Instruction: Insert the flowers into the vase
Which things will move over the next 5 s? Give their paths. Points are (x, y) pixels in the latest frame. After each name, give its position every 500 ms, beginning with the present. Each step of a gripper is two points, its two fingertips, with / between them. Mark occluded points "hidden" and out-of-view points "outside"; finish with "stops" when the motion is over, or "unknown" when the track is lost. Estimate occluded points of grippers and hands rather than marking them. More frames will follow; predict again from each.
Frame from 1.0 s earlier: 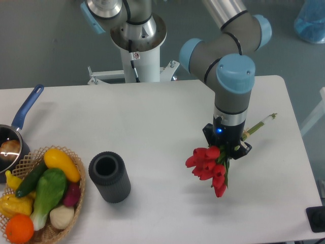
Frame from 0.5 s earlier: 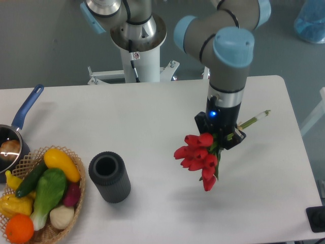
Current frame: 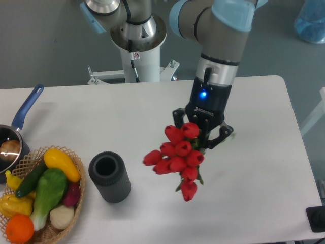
bouquet of red tulips: (183, 156) (129, 143) (110, 137) (91, 130) (85, 135) (87, 149) (92, 170) (102, 174) (121, 173) (104, 162) (101, 163)
gripper: (193, 157)/(193, 157) (128, 151)/(128, 151) (106, 145)/(106, 145) (90, 140)/(89, 140) (85, 146)/(84, 145) (87, 156)/(87, 156) (96, 177)/(89, 167) (125, 188)/(100, 159) (156, 176)/(129, 151) (182, 166)/(153, 146) (214, 153)/(186, 139)

